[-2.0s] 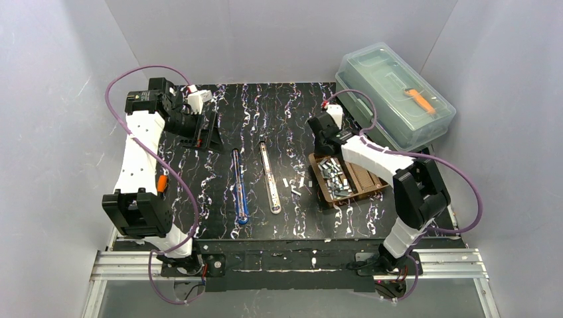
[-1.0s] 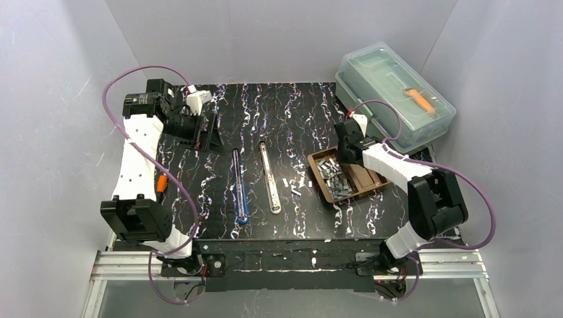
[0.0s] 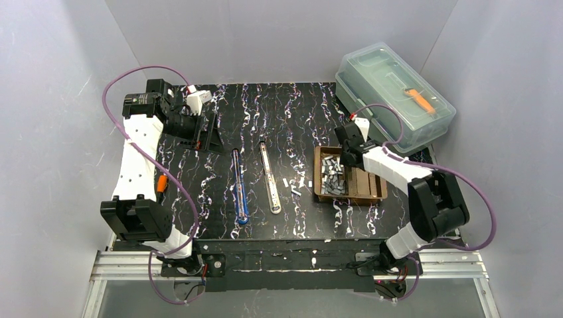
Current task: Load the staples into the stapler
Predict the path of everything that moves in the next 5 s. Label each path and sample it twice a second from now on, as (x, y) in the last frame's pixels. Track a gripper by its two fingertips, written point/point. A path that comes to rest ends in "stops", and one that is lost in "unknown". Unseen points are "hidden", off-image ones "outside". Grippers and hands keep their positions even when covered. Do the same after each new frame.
small silver staple strip: (285, 183) (285, 183) (285, 183) (285, 183) hidden hidden hidden (255, 165) (242, 164) (236, 162) (233, 157)
left gripper: (223, 150)/(221, 142) (223, 154)/(221, 147) (225, 157)/(222, 149) (225, 158)/(222, 150) (225, 159)/(222, 151) (225, 159)/(222, 151) (228, 161)/(223, 153) (227, 191)/(225, 173) (222, 170)/(229, 147) (226, 163)/(233, 148) (230, 159)/(235, 150)
right gripper: (344, 165)/(349, 164) (351, 176)/(356, 175) (336, 166)/(344, 168) (288, 180)/(297, 182) (282, 185)/(289, 187) (283, 185)/(287, 186) (278, 174)/(281, 175) (256, 164)/(257, 166) (242, 162)/(243, 165) (236, 161)/(237, 164) (233, 157)/(234, 161)

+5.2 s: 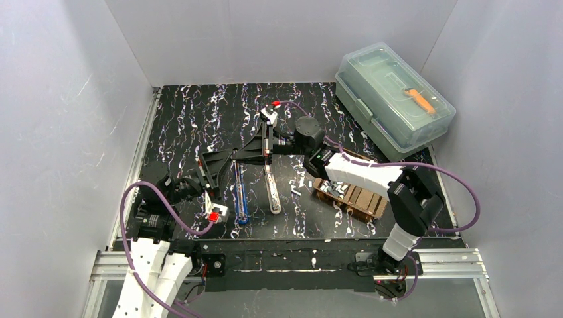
small silver staple strip: (233, 156) (234, 156) (235, 161) hidden hidden hidden hidden hidden (256, 205) stops
left gripper: (231, 157)/(235, 150) (232, 157)/(234, 152) (234, 162)/(234, 158) (246, 184)/(247, 180) (257, 200)/(259, 197) (256, 200)/(260, 198) (257, 201)/(261, 199) (256, 203)/(266, 199) (257, 194)/(263, 182) (252, 184)/(252, 168) (248, 181)/(247, 167)
right gripper: (232, 156)/(233, 161) (233, 155)/(234, 163) (244, 147)/(249, 158) (271, 139)/(275, 153) (291, 143)/(290, 155) (295, 150)/(293, 159) (296, 153)/(294, 162) (298, 156)/(296, 165) (292, 169)/(293, 182) (286, 181)/(291, 197) (287, 185)/(295, 201)

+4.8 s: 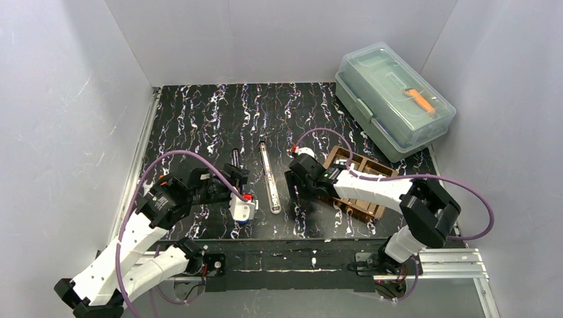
small silver staple strip: hidden hidden hidden hidden hidden (277, 182) (271, 182) (265, 179) (264, 172) stops
left gripper: (247, 183)/(245, 168) (248, 179)/(249, 166) (248, 178)/(251, 165) (248, 177)/(252, 164) (248, 177)/(252, 163) (255, 181)/(263, 164) (259, 184)/(271, 164) (258, 183)/(274, 160) (257, 179)/(270, 157) (260, 173)/(267, 158) (263, 171)/(265, 163)
right gripper: (287, 184)/(294, 199) (287, 187)/(296, 202) (289, 190)/(297, 200) (292, 193)/(297, 199) (293, 195)/(296, 199) (282, 184)/(283, 187) (272, 181)/(272, 184) (266, 179)/(266, 183) (264, 172)/(265, 175) (263, 169)/(264, 173) (266, 165)/(267, 174)

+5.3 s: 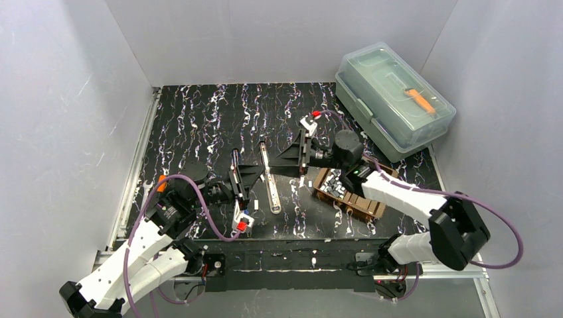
small silver staple strip: (266, 170) hidden hidden hidden hidden hidden (290, 214) stops
left gripper: (264, 171)/(265, 167) (267, 201)/(269, 196) (284, 213)/(286, 209) (292, 214)/(296, 211) (287, 215)/(299, 214) (287, 217)/(296, 206) (270, 215)/(277, 196) (260, 211)/(267, 190) (259, 206)/(266, 185) stops
right gripper: (269, 162)/(271, 173) (286, 159)/(287, 167) (301, 160)/(300, 167) (312, 162)/(310, 169) (314, 162)/(313, 169) (313, 158)/(315, 165) (299, 164)/(301, 175) (290, 173)/(293, 185) (286, 180)/(291, 192) stops

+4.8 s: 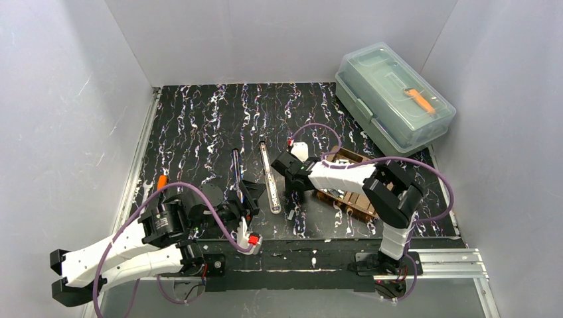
left gripper: (259, 206)/(266, 184) (259, 206)/(266, 184) (259, 206)/(266, 184) (258, 206)/(266, 185) (257, 206)/(265, 185) (257, 206)/(265, 185) (258, 206)/(266, 185) (259, 207)/(266, 187) (265, 203)/(273, 183) (269, 192)/(278, 172) (274, 180)/(282, 161)
right gripper: (288, 183)/(295, 193) (288, 184)/(295, 193) (287, 184)/(294, 193) (287, 184)/(293, 191) (288, 184)/(293, 189) (290, 185)/(294, 188) (291, 186)/(294, 189) (290, 185)/(293, 187) (284, 173)/(286, 177) stops

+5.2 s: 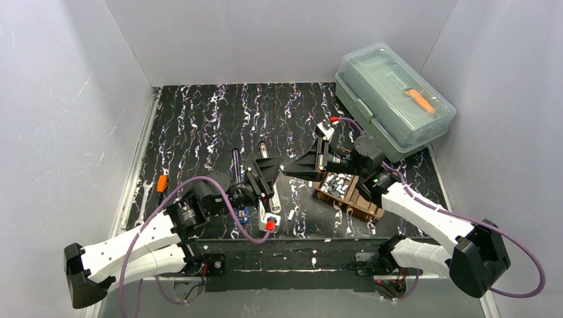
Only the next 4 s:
small silver staple strip: (282, 170) (282, 170) (282, 171) hidden hidden hidden hidden hidden (298, 196)
left gripper: (275, 177)/(283, 158) (277, 175)/(284, 161) (279, 173)/(284, 163) (281, 177)/(283, 171) (290, 192)/(292, 188) (296, 197)/(300, 194) (292, 193)/(296, 187) (284, 186)/(289, 176) (277, 180)/(281, 165)
right gripper: (283, 170)/(284, 174) (283, 170)/(284, 175) (283, 170)/(283, 175) (291, 162)/(294, 171) (312, 157)/(316, 164) (328, 162)/(333, 169) (327, 167)/(332, 176) (318, 172)/(320, 182) (308, 176)/(308, 189)

